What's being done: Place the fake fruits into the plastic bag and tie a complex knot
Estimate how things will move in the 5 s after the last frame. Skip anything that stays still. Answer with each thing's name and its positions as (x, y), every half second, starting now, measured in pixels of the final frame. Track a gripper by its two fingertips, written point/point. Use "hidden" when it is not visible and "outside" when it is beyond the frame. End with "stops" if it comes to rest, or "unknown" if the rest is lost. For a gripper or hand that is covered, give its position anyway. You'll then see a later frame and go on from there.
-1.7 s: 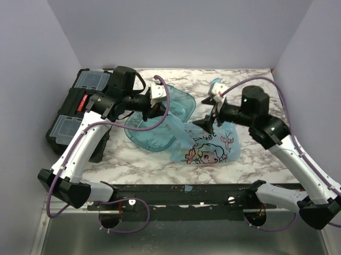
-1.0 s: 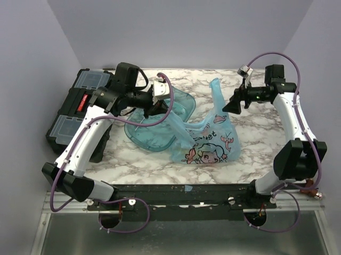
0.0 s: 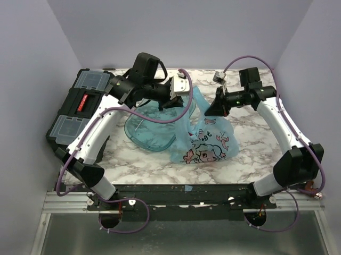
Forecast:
robot's left gripper: (184, 105)/(184, 105) (203, 107)/(203, 107) (204, 108)/(204, 109) (208, 108)/(208, 108) (182, 81)/(185, 96) (191, 93)/(193, 102) (194, 102)/(194, 102) (186, 99)/(186, 99) (181, 101)/(183, 107) (187, 112)/(187, 113) (207, 138)/(207, 139)
robot's right gripper: (205, 114)/(205, 113) (199, 118)/(200, 115) (201, 127)/(201, 116) (198, 123)/(199, 119) (199, 121)/(199, 121) (200, 122)/(200, 121) (200, 124)/(200, 123) (201, 130)/(201, 128) (200, 127)/(200, 126) (198, 122)/(198, 122) (198, 120)/(198, 120)

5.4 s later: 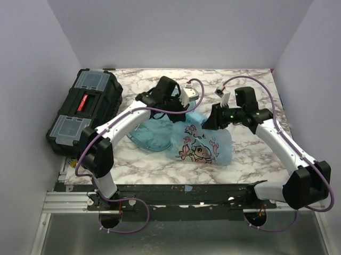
robot's left gripper: (186, 120)/(186, 120) (192, 124)/(192, 124) (194, 122)/(194, 122) (194, 123)/(194, 123) (195, 122)/(195, 123) (191, 120)/(191, 121) (197, 124)/(197, 124) (193, 119)/(193, 119) (189, 106)/(189, 107) (200, 138)/(200, 139) (201, 127)/(202, 128)
robot's right gripper: (202, 126)/(206, 125) (204, 123)/(211, 106) (201, 119)/(203, 110) (204, 127)/(207, 106) (198, 128)/(199, 108) (200, 114)/(200, 112) (201, 118)/(201, 118) (207, 124)/(208, 123) (204, 126)/(207, 124) (202, 121)/(203, 121) (205, 127)/(205, 127)

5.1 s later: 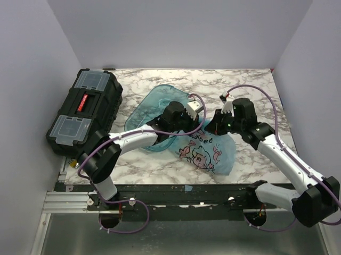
light blue printed plastic bag: (205, 148) (206, 148) (206, 148) (206, 149) (205, 149) (201, 149) (198, 149) stops
robot's left gripper: (201, 127)/(201, 127) (196, 131)/(197, 132) (198, 131)/(199, 131) (205, 124)/(206, 124) (196, 129)/(197, 130) (208, 128)/(208, 129) (211, 125)/(211, 125) (209, 135)/(209, 135) (209, 135)/(209, 135) (209, 134)/(209, 134) (209, 132)/(209, 133)
robot's right gripper: (205, 128)/(205, 128) (212, 96)/(219, 94) (206, 122)/(208, 122) (200, 135)/(202, 134) (196, 128)/(200, 127) (193, 133)/(199, 130) (192, 125)/(199, 121) (216, 123)/(220, 121) (205, 129)/(207, 127) (206, 122)/(210, 120) (217, 130)/(220, 128)

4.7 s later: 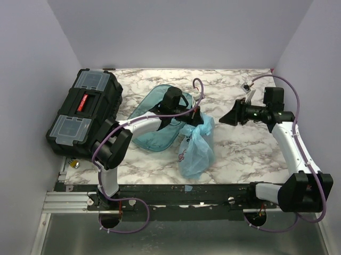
light blue printed plastic bag: (197, 147) (197, 147) (197, 147) (198, 147) (199, 147) (198, 146) (199, 145) (197, 144) (194, 143) (191, 142) (192, 137)
robot's left gripper: (209, 132)/(209, 132) (209, 133)/(209, 133) (209, 132)/(209, 132) (208, 134)/(208, 134) (202, 129)/(203, 131) (179, 120)/(181, 129) (191, 131)/(191, 132) (176, 125)/(176, 125) (163, 125)/(164, 126) (166, 126)/(166, 126) (168, 126)/(168, 126)
robot's right gripper: (219, 120)/(223, 118) (210, 135)/(212, 133) (204, 131)/(206, 128) (207, 132)/(208, 132) (208, 133)/(208, 132) (209, 132)/(209, 132) (210, 132)/(210, 132) (223, 129)/(224, 129) (232, 125)/(233, 124) (207, 142)/(211, 135) (200, 133)/(201, 131)

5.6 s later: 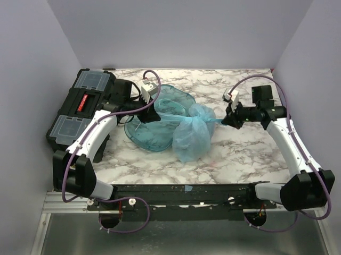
light blue printed plastic bag: (192, 132) (191, 138) (191, 141) (197, 140) (206, 138) (214, 137) (217, 137) (215, 137) (212, 136) (206, 138) (201, 141)
robot's left gripper: (159, 118)/(159, 118) (154, 128)/(154, 128) (162, 126)/(162, 127) (163, 126)/(163, 126) (159, 125)/(160, 125) (145, 125)/(145, 125) (171, 117)/(176, 133) (197, 131)/(197, 133) (187, 131)/(187, 131) (182, 140)/(182, 141) (172, 144)/(172, 144)
robot's right gripper: (224, 122)/(224, 122) (229, 137)/(234, 128) (212, 138)/(216, 127) (215, 137)/(215, 137) (224, 131)/(224, 131) (248, 131)/(249, 131) (244, 136)/(244, 136) (243, 136)/(243, 135) (243, 129)/(243, 129) (240, 142)/(240, 142) (252, 132)/(253, 131)

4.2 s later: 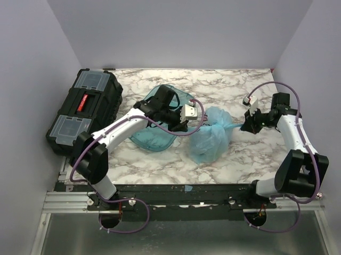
light blue printed plastic bag: (211, 135) (203, 139) (201, 141) (202, 141) (205, 135) (211, 126) (217, 120) (219, 120) (213, 127) (214, 123) (214, 124)
robot's left gripper: (186, 130)/(186, 131) (180, 139)/(180, 139) (174, 143)/(174, 144) (179, 135)/(180, 136) (178, 138)/(178, 140) (184, 130)/(184, 130) (203, 129)/(203, 129) (209, 131)/(209, 131) (188, 132)/(188, 132) (187, 120)/(188, 126) (172, 107)/(177, 124)
robot's right gripper: (243, 128)/(243, 128) (245, 139)/(245, 139) (245, 135)/(253, 128) (226, 139)/(232, 126) (227, 135)/(227, 135) (231, 109)/(231, 109) (230, 100)/(230, 99) (226, 97)/(226, 97) (233, 121)/(233, 120) (239, 107)/(242, 105) (242, 94)/(258, 86)

